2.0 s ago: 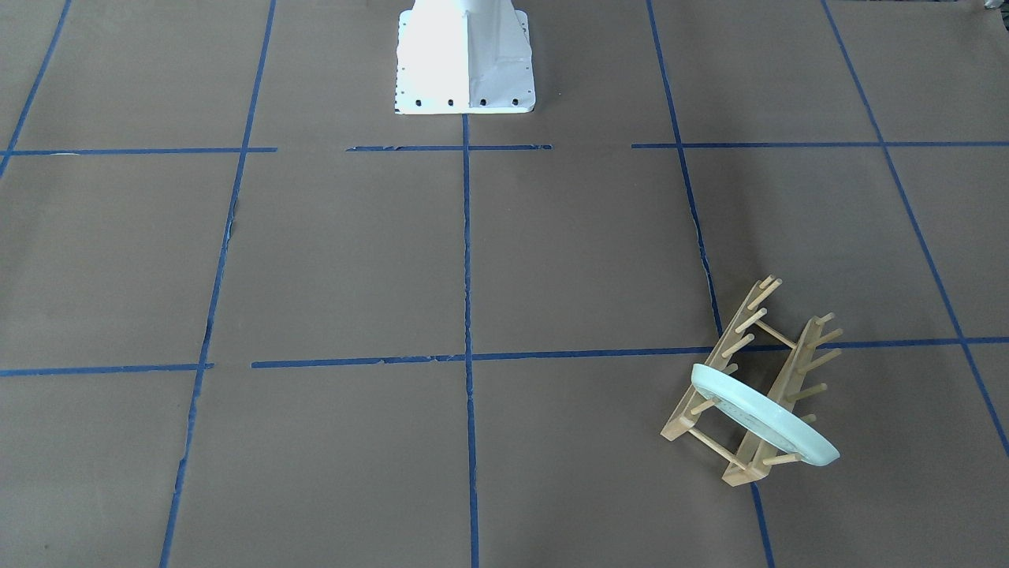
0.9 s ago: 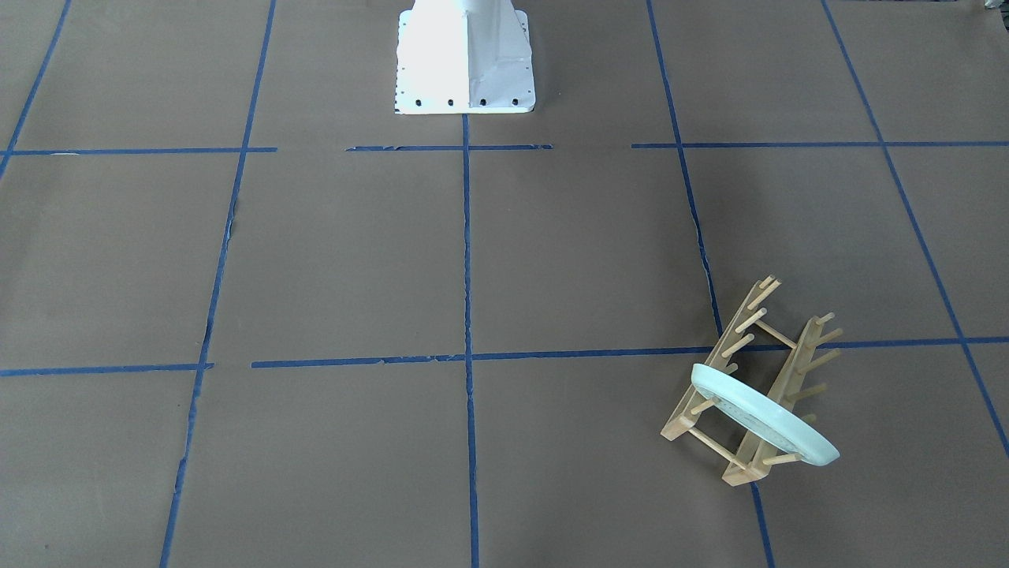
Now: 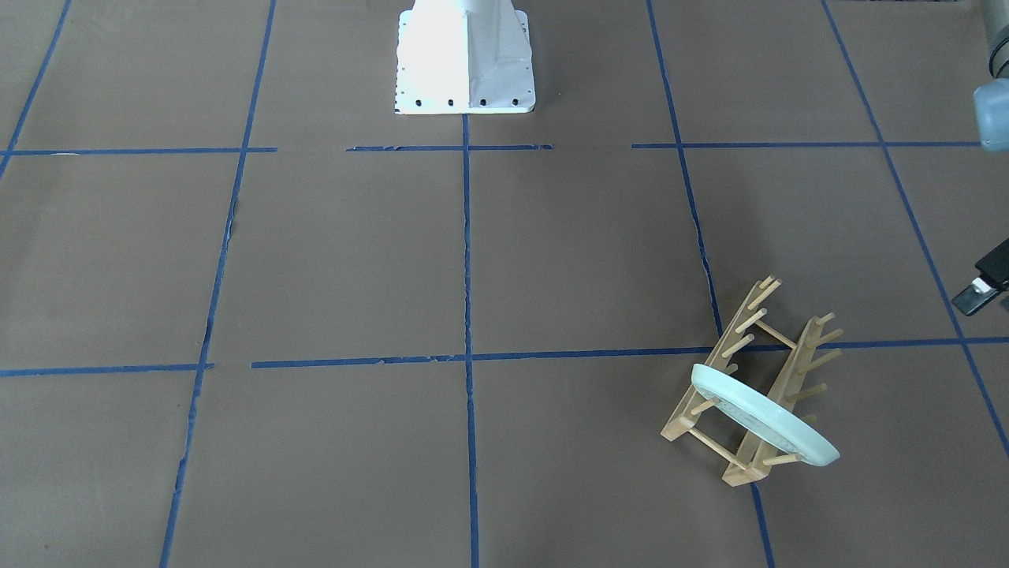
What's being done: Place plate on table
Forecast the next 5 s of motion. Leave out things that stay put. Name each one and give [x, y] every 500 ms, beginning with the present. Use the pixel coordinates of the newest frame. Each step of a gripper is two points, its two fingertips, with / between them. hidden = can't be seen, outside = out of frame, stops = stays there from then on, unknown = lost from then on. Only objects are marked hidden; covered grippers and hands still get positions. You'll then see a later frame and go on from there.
robot's left gripper: [1002, 310]/[960, 309] [869, 337]/[852, 338] [792, 359]/[801, 365] [777, 385]/[785, 395] [774, 398]/[777, 407] [772, 404]/[773, 409] [769, 407]/[770, 412] [768, 410]/[768, 414] [769, 412]/[769, 413] [772, 411]/[772, 411] [777, 406]/[777, 406]

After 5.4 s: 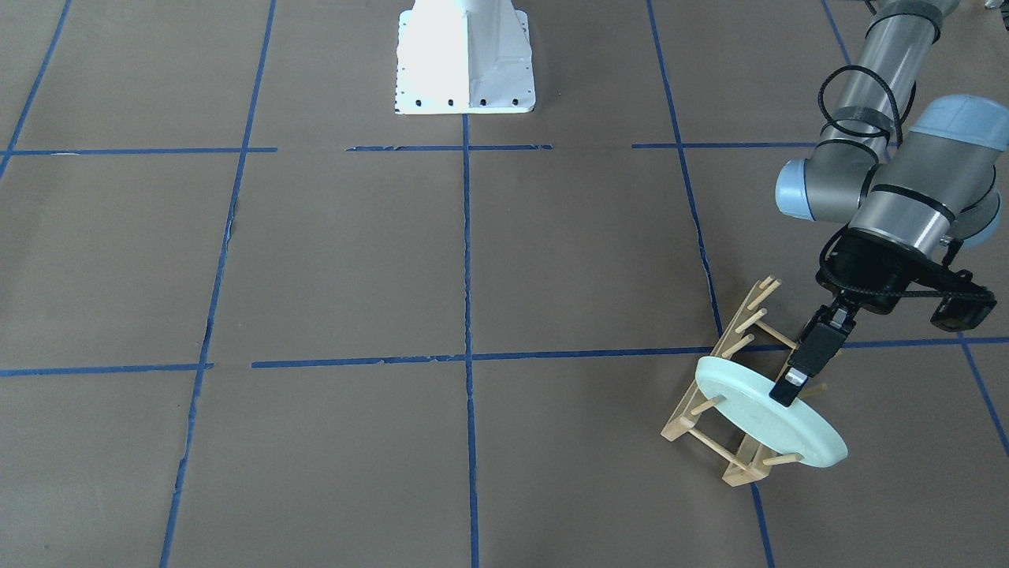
light green plate: [771, 412] [778, 407] [786, 402] [800, 389] [821, 368] [837, 347] [824, 331] [750, 289] [682, 266] [626, 251] [613, 257]
robot's left gripper: [779, 402]/[779, 402] [784, 390]/[784, 390] [794, 387]/[794, 387] [826, 379]/[827, 379] [872, 353]/[873, 353] [902, 325]/[903, 325] [867, 300]/[868, 299] [778, 263]/[778, 263] [644, 244]/[643, 244] [571, 228]/[569, 228] [546, 223]/[544, 223]

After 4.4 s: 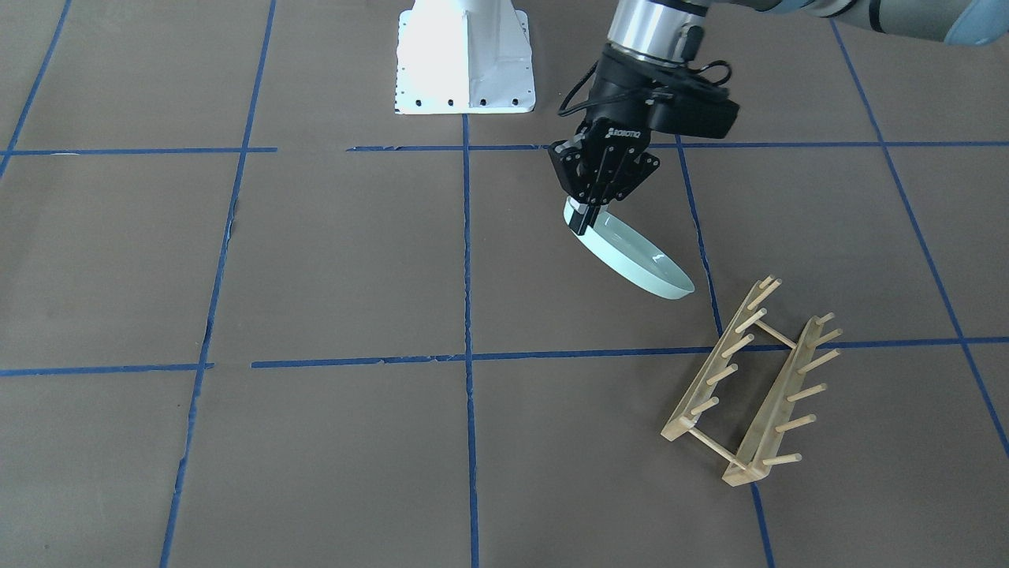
light green plate: [629, 249] [616, 255] [603, 262] [593, 267] stops
robot's left gripper: [581, 231]/[579, 231] [548, 221]/[546, 221] [549, 229]/[548, 229] [559, 230]/[533, 228] [565, 211]/[507, 204] [615, 215]/[548, 204] [797, 255]/[721, 238] [985, 251]/[915, 242] outside outside outside

